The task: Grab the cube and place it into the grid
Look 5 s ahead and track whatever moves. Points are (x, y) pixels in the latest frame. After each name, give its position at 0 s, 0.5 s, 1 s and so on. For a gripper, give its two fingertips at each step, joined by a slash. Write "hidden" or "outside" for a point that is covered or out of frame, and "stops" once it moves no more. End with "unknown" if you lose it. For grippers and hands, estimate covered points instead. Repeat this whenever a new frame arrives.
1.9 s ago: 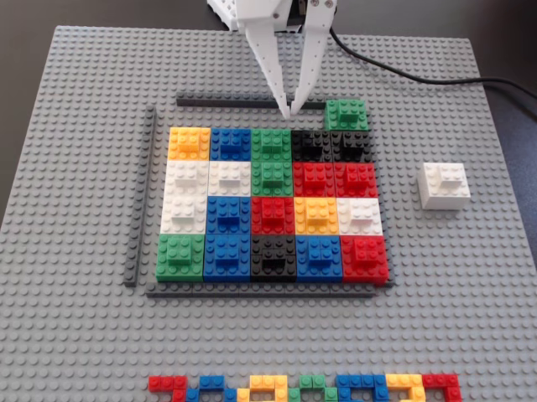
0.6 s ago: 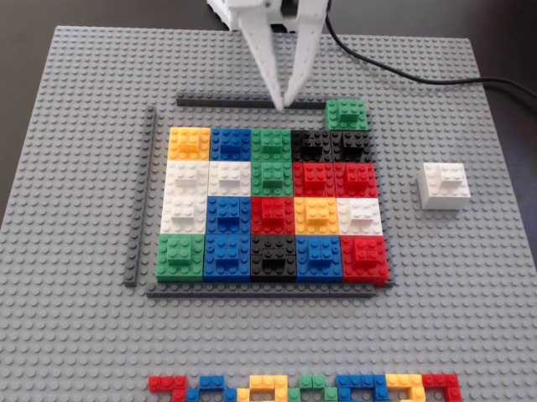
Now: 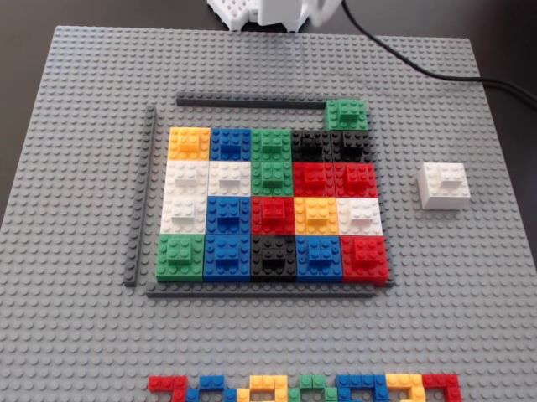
white brick cube: (444, 186) (444, 186) (444, 186) (444, 186) (444, 186) (444, 186) (444, 186) (444, 186) (444, 187) (446, 166) (410, 97)
white robot gripper: (315, 25)/(323, 20) outside (445, 69)/(460, 64) (438, 119)/(468, 95) (432, 157)/(473, 128) (430, 174)/(476, 149) (434, 175)/(478, 157) (437, 176)/(476, 175) (438, 178)/(468, 176) (439, 156)/(468, 153) (399, 81)/(432, 78)

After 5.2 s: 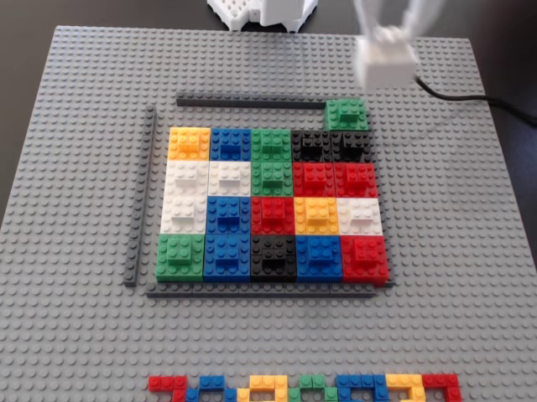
white brick cube: (385, 60) (297, 44) (297, 74) (298, 99) (301, 107) (304, 114) (307, 116) stops
white robot gripper: (373, 42)/(406, 39) (283, 24)/(315, 27) (283, 58)/(315, 59) (284, 87)/(315, 87) (288, 97)/(318, 96) (292, 106)/(320, 104) (295, 110)/(323, 107) (296, 113)/(326, 109) (297, 116)/(328, 110) outside outside

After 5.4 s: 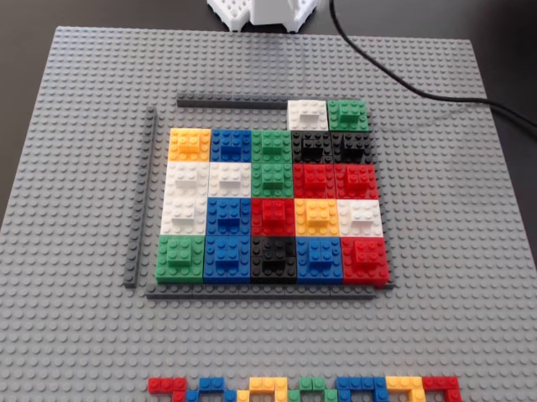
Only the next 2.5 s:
white robot gripper: outside outside (277, 73)/(286, 68) (280, 105)/(288, 100) (271, 112)/(279, 109) (265, 116)/(274, 114)

